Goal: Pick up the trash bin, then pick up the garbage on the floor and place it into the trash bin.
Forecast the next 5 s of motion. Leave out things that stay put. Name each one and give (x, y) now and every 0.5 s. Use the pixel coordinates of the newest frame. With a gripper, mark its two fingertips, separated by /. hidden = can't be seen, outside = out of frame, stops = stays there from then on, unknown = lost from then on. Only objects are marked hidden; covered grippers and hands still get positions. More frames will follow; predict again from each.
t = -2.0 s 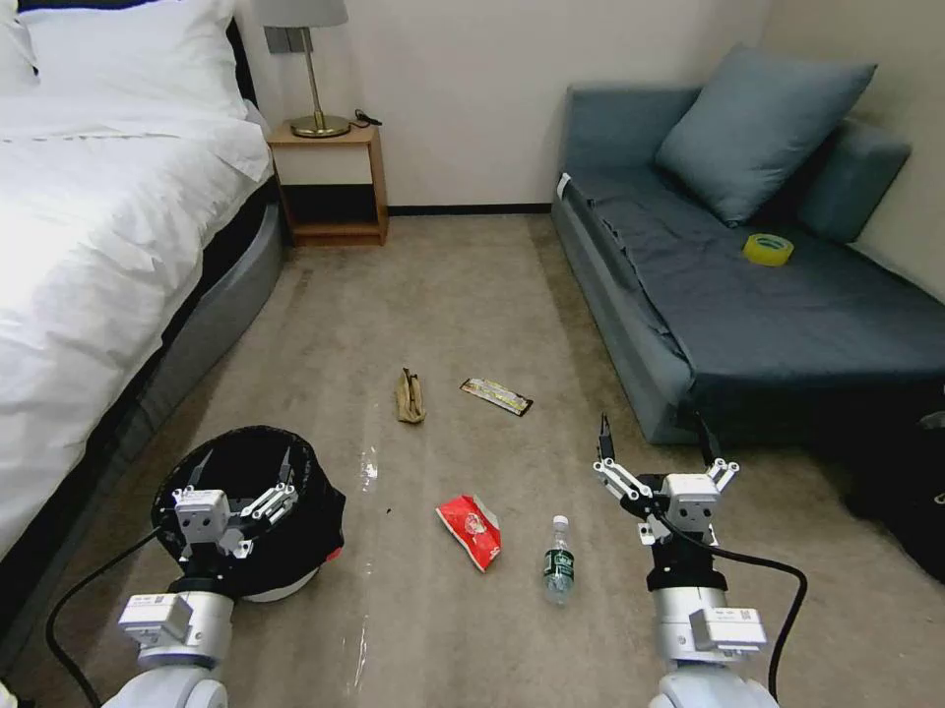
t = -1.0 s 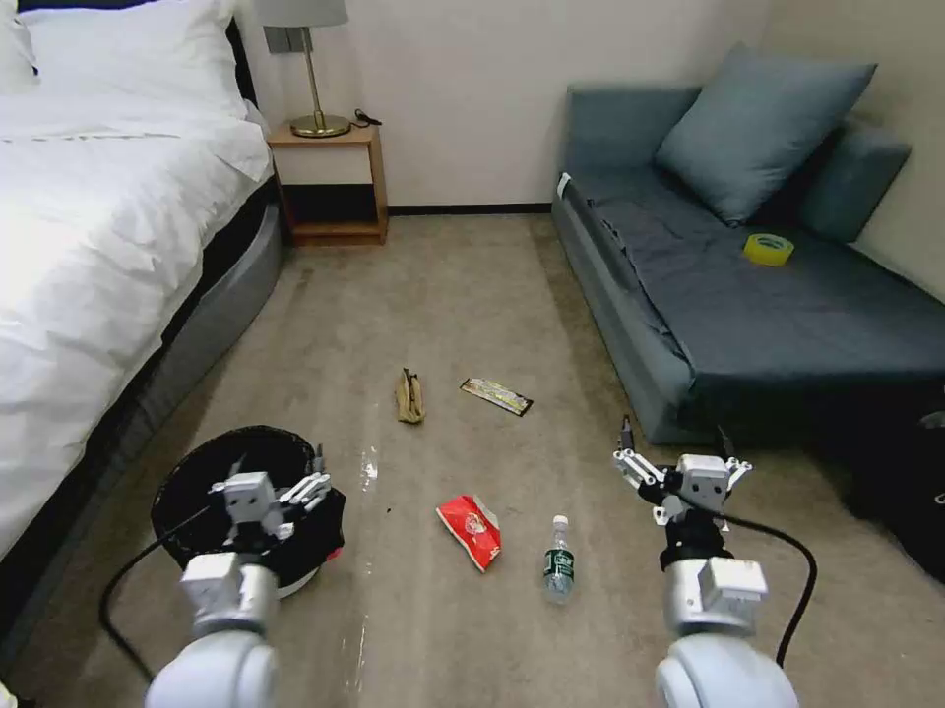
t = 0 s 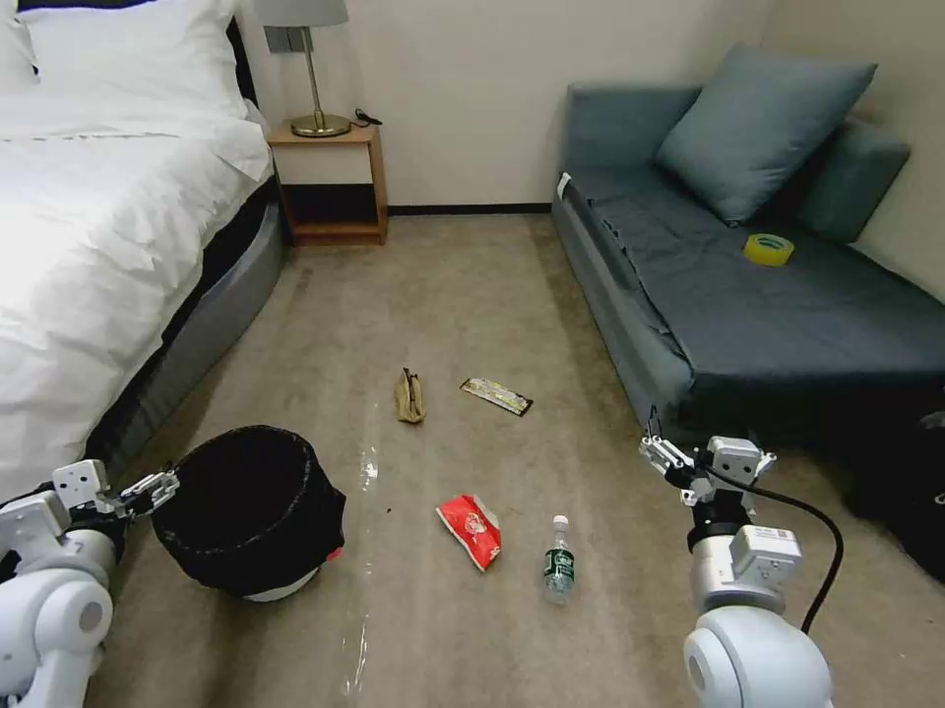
trash bin with black liner: (248, 512) (248, 512) (248, 512) (250, 513) (249, 510) (241, 492) (244, 465) (243, 455) (235, 458) (231, 460) (239, 461)
clear plastic bottle with green label: (558, 563) (558, 563) (558, 563) (559, 563) (559, 563) (558, 563) (558, 563) (558, 563) (557, 562) (553, 560) (569, 489)
robot's left gripper: (92, 493)/(172, 466) (115, 508)/(185, 479) (127, 536)/(190, 507) (159, 531)/(186, 517) (178, 532)/(181, 530) (160, 504)/(162, 503) (160, 463)/(162, 462) (154, 457)/(156, 456) (146, 463)/(148, 462) stops
robot's right gripper: (739, 423)/(656, 413) (743, 417)/(659, 407) (743, 414)/(660, 404) (746, 413)/(663, 402) (750, 411)/(666, 401) (756, 413)/(673, 398) (653, 449)/(587, 447) (594, 522)/(541, 529) (582, 558)/(534, 569) (565, 561)/(543, 566) (577, 508)/(572, 509)

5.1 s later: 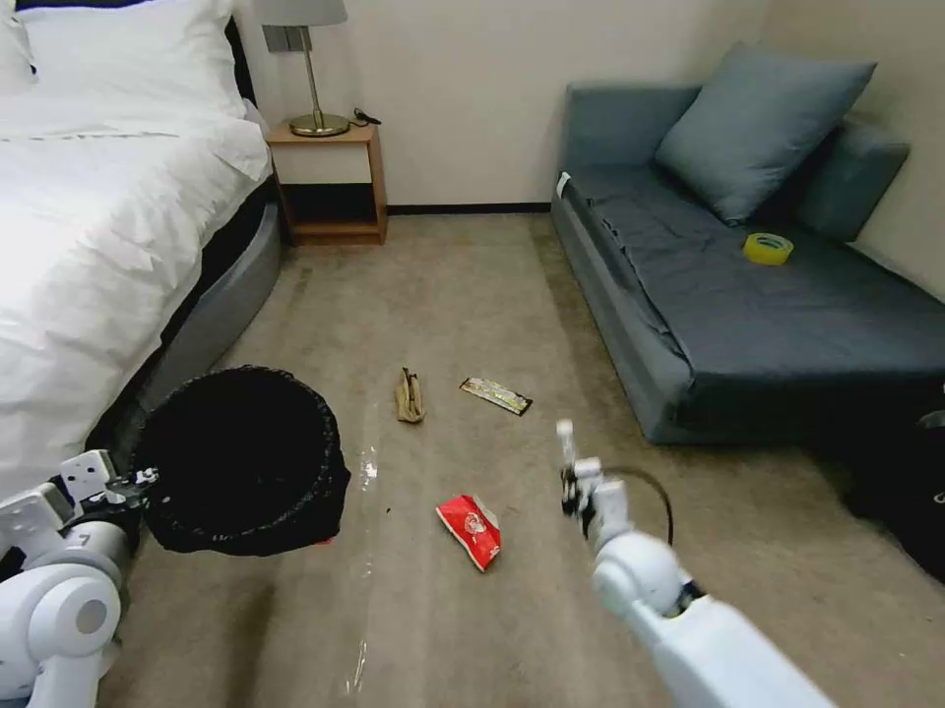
trash bin with black liner: (241, 462) (272, 481) (277, 486) (278, 487) (275, 487) (271, 491) (268, 494) (267, 496) (266, 497) (267, 498) (276, 499)
clear plastic bottle with green label: (573, 472) (375, 437) (318, 472) (300, 499) (293, 514) (291, 517) (288, 519) (285, 522) (283, 524) (283, 524) (292, 525)
red snack bag: (471, 531) hidden (471, 531) (471, 531) (471, 531) (471, 531) (471, 531) (470, 532) (470, 518) (476, 462) (359, 438)
robot's left gripper: (151, 466)/(154, 465) (191, 480)/(193, 479) (198, 486)/(200, 485) (199, 487)/(201, 487) (192, 489)/(194, 488) (190, 491)/(192, 490) (185, 496)/(188, 495) (184, 498)/(186, 497) (184, 498)/(186, 497) (182, 497)/(184, 497) (195, 498)/(197, 498)
robot's right gripper: (578, 480)/(572, 481) (404, 443)/(397, 444) (319, 483)/(312, 485) (330, 477)/(291, 491) (413, 386)/(350, 403) (497, 435)/(454, 462) (503, 497)/(472, 527) (495, 511)/(475, 531) (489, 524)/(489, 524) (495, 478)/(495, 478) (381, 437)/(381, 437)

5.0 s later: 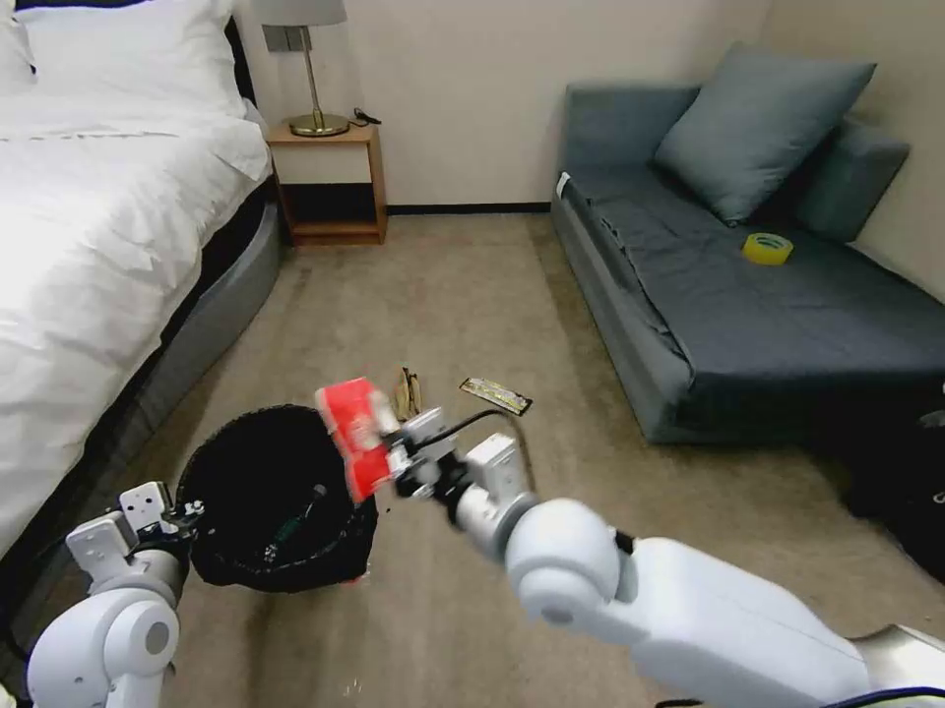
trash bin with black liner: (276, 499) (281, 497) (283, 494) (280, 486) (274, 484) (269, 483) (263, 482) (260, 481) (263, 480) (268, 480) (274, 483)
clear plastic bottle with green label: (292, 525) (296, 524) (293, 521) (288, 514) (283, 511) (277, 508) (271, 506) (268, 504) (271, 504) (277, 504) (281, 507)
red snack bag: (359, 438) (298, 479) (311, 506) (315, 503) (310, 501) (305, 499) (300, 497) (298, 496) (301, 496) (306, 496) (310, 499)
silver and yellow foil wrapper: (496, 395) (496, 395) (496, 395) (496, 395) (496, 395) (497, 416) (498, 443) (500, 479) (502, 528) (503, 553) (503, 552)
crumpled brown paper bag: (409, 397) (409, 397) (409, 397) (409, 397) (409, 397) (406, 419) (401, 447) (395, 486) (388, 539) (385, 566) (385, 563)
robot's left gripper: (195, 498)/(197, 498) (201, 497)/(203, 496) (202, 495)/(204, 494) (192, 490)/(194, 489) (189, 488)/(191, 487) (182, 487)/(185, 486) (175, 484)/(178, 483) (173, 484)/(176, 483) (175, 485)/(177, 484) (182, 485)/(184, 484) (190, 485)/(192, 484)
robot's right gripper: (381, 437)/(381, 437) (309, 482)/(308, 483) (336, 446)/(304, 465) (617, 276)/(540, 290) (664, 405)/(579, 410) (645, 415)/(562, 422) (635, 414)/(554, 422) (631, 413)/(550, 422) (630, 412)/(549, 421) (618, 407)/(540, 418) (553, 435)/(499, 460)

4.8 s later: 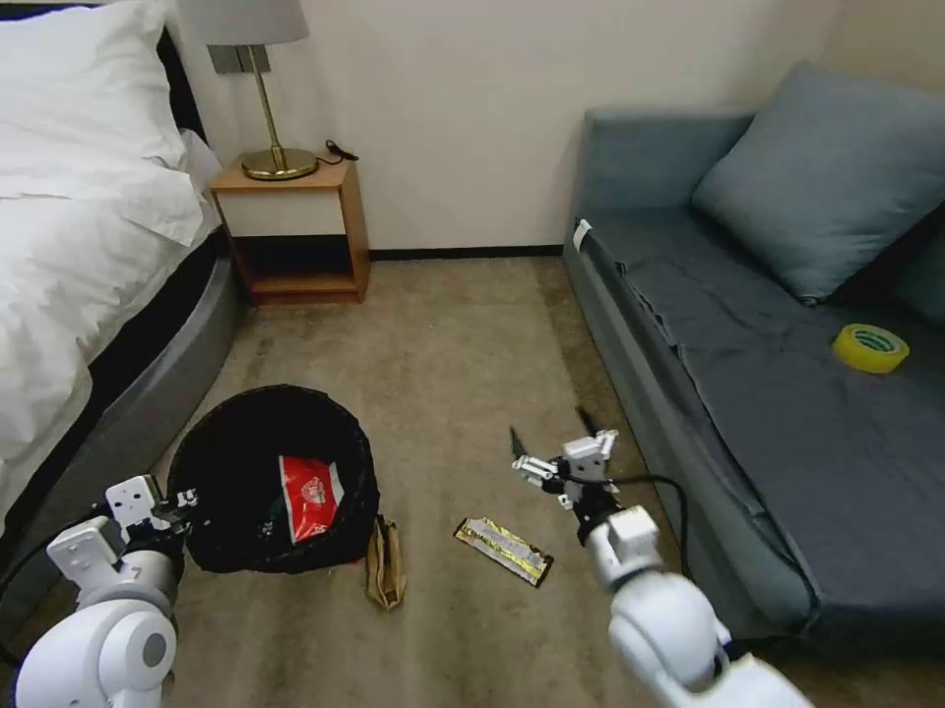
trash bin with black liner: (273, 481) (275, 485) (273, 493) (269, 496) (266, 496) (268, 494) (270, 494) (271, 494) (279, 495) (289, 494) (286, 491)
clear plastic bottle with green label: (282, 504) (281, 510) (278, 516) (273, 521) (271, 521) (273, 518) (274, 519) (275, 519) (282, 519) (291, 518) (289, 513)
silver and yellow foil wrapper: (503, 552) (503, 552) (503, 552) (503, 552) (501, 550) (502, 550) (501, 550) (505, 540) (449, 405) (269, 404) (255, 442)
robot's right gripper: (581, 411)/(515, 431) (521, 500)/(480, 534) (534, 512)/(503, 549) (548, 534)/(521, 572) (545, 536)/(519, 575) (541, 545)/(521, 576) (539, 553)/(525, 578) (533, 559)/(532, 561) (483, 431)/(482, 431) (313, 443)/(313, 443) (309, 468)/(300, 478)

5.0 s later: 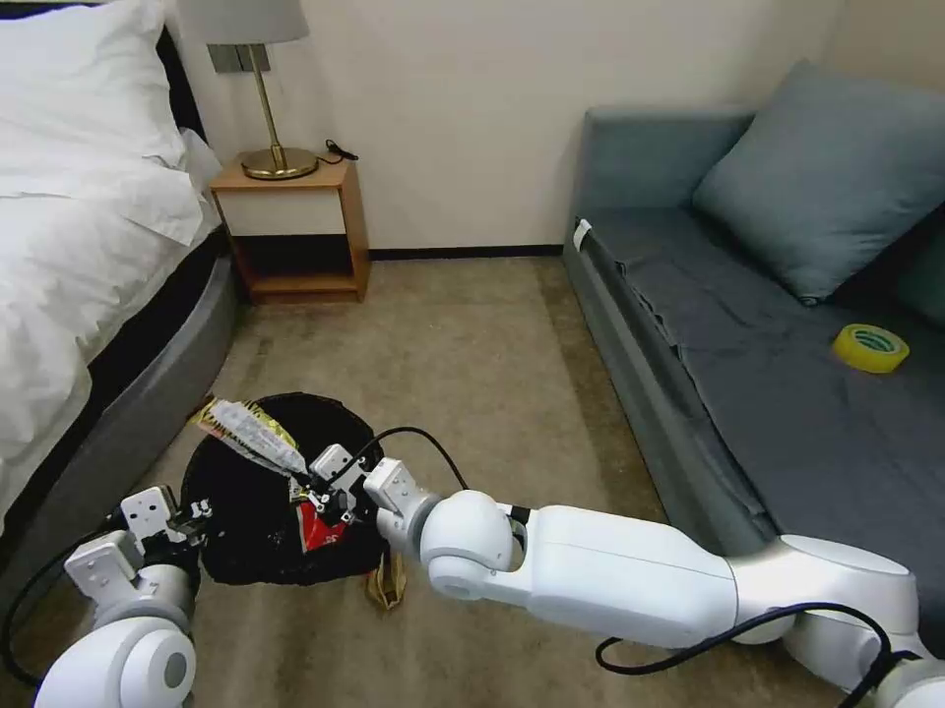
trash bin with black liner: (286, 491) (286, 491) (274, 489) stops
clear plastic bottle with green label: (289, 513) (288, 513) (279, 512) stops
silver and yellow foil wrapper: (255, 442) (301, 481) (292, 482) (285, 484) stops
crumpled brown paper bag: (385, 563) (385, 563) (385, 563) (385, 563) (385, 563) (384, 563) (382, 563) (373, 551) (332, 490) (291, 428) (252, 404)
robot's left gripper: (201, 493)/(203, 492) (199, 493)/(201, 492) (180, 491)/(182, 490) (177, 492)/(180, 491) (176, 495)/(178, 494) (176, 498)/(178, 497) (175, 499)/(177, 498) (176, 498)/(178, 497) stops
robot's right gripper: (309, 468)/(300, 478) (339, 429)/(300, 467) (480, 386)/(431, 416) (430, 507)/(384, 544) (413, 547)/(372, 587) (415, 556)/(376, 596) (400, 568)/(379, 590) (395, 574)/(394, 574) (413, 515)/(413, 515) (453, 394)/(453, 394) (288, 432)/(287, 432)

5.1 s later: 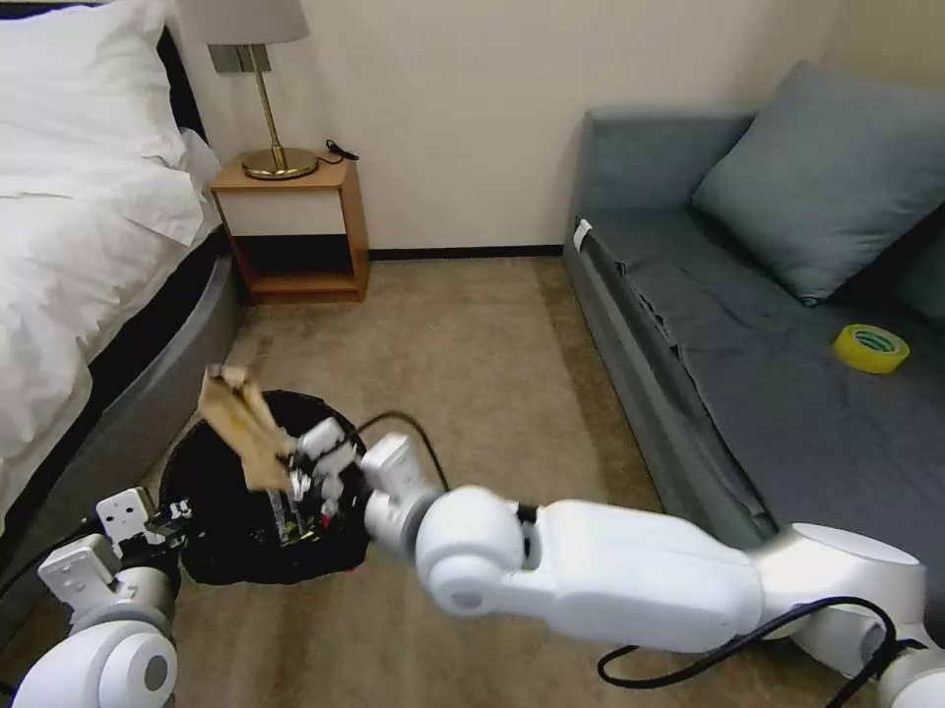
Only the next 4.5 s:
trash bin with black liner: (267, 488) (275, 487) (285, 496) (296, 536) (298, 554) stops
silver and yellow foil wrapper: (285, 487) (298, 482) (309, 485) (316, 523) (317, 539) stops
crumpled brown paper bag: (247, 429) (281, 473) (300, 528) (312, 559) (314, 571) stops
robot's left gripper: (181, 493)/(184, 492) (189, 492)/(192, 491) (203, 509)/(205, 508) (220, 559)/(222, 557) (221, 581)/(222, 579) (204, 568)/(229, 550) (181, 472)/(249, 459) (220, 444)/(298, 451) (201, 472)/(280, 471) (207, 470)/(285, 468)
robot's right gripper: (283, 466)/(283, 466) (301, 482)/(291, 491) (339, 403)/(291, 440) (373, 403)/(310, 449) (390, 416)/(329, 460) (413, 423)/(352, 462) (510, 333)/(442, 357) (712, 335)/(620, 336) (659, 426)/(577, 427) (672, 433)/(590, 430)

